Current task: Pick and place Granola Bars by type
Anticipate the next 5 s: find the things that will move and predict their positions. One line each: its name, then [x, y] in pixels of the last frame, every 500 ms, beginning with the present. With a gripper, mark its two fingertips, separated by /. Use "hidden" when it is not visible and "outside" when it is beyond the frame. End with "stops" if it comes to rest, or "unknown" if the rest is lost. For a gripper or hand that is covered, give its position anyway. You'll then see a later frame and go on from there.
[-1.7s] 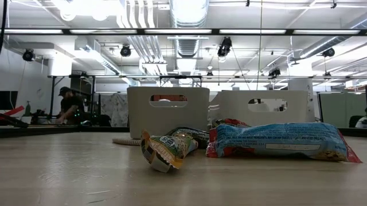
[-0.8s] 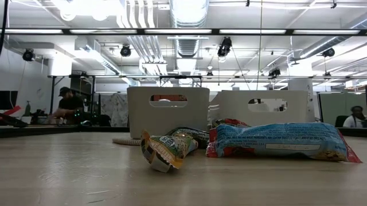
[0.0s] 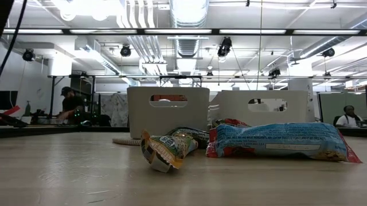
robot's left gripper: outside [213, 8]/[213, 8] [172, 38]/[172, 38] [182, 99]/[182, 99] [197, 118]/[197, 118] [203, 117]/[191, 119] [195, 115]/[166, 119] [187, 116]/[155, 119] [185, 124]/[150, 126] [189, 146]/[154, 150] [184, 154]/[150, 158]

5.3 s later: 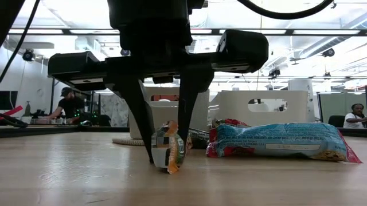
green and orange granola bar: [170, 146] [180, 133] [202, 85] [228, 24] [240, 18] [250, 49] [244, 89] [251, 83] [253, 82] [253, 82] [254, 84]
robot's left gripper: [176, 155]/[157, 157] [173, 153]/[163, 154] [198, 112]/[188, 113] [241, 4]/[235, 5] [250, 9]/[246, 11] [251, 56]/[248, 59] [246, 92]/[242, 95] [257, 83]/[254, 86] stops

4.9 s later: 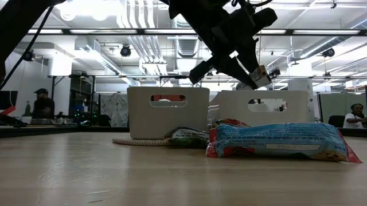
green and orange granola bar: [252, 81] [261, 98] hidden hidden hidden hidden hidden hidden hidden hidden hidden
robot's left gripper: [259, 81]/[255, 85] [262, 79]/[252, 87] [256, 79]/[246, 88] [255, 46]/[255, 46] outside outside outside outside outside stops
robot's right gripper: outside outside outside outside outside outside outside outside outside outside/[310, 38] [327, 67]/[295, 87]

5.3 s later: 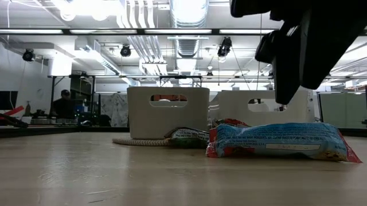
blue Quaker Chewy bar: [281, 142] [281, 142] [281, 142] [284, 143] [288, 145] [286, 144] [279, 143] [278, 143] [277, 143] [277, 142] [276, 128]
robot's right gripper: [306, 91]/[283, 104] [302, 112]/[281, 122] [304, 134]/[285, 139] [316, 152]/[295, 156] [316, 154]/[300, 157] [309, 155]/[293, 156] [297, 135]/[274, 139] [307, 134]/[272, 132] [316, 163]/[275, 153] [307, 169]/[277, 160] [294, 159]/[285, 156]

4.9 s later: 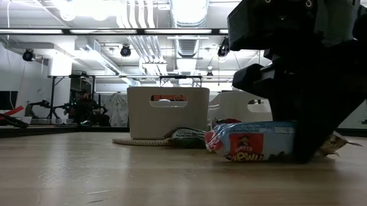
blue Quaker Chewy bar: [276, 141] [274, 73] [232, 40] [204, 38] [190, 49] [173, 63] hidden hidden hidden hidden hidden
robot's right gripper: [294, 164]/[284, 161] [283, 93]/[277, 95] [236, 45]/[235, 49] [203, 45]/[203, 47] [187, 53]/[188, 55] [163, 62]/[165, 64] [159, 75]/[161, 77] [155, 74]/[164, 84] [152, 71]/[169, 88] [149, 5]/[160, 29] outside

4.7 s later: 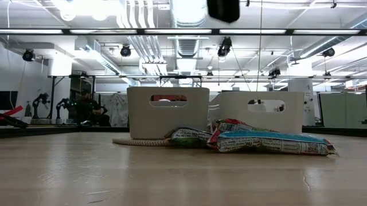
red and green granola bar: [241, 133] [241, 133] [241, 133] [241, 133] [241, 133] [241, 133] [241, 133] [241, 133] [241, 133] [237, 133] [232, 133]
robot's right gripper: outside outside outside outside/[315, 1] [313, 11]/[313, 11] [318, 103]/[318, 103] [326, 111]/[326, 111] [308, 113]/[308, 113] [292, 118]/[292, 118] [283, 123]/[283, 122] [271, 130]/[271, 130]

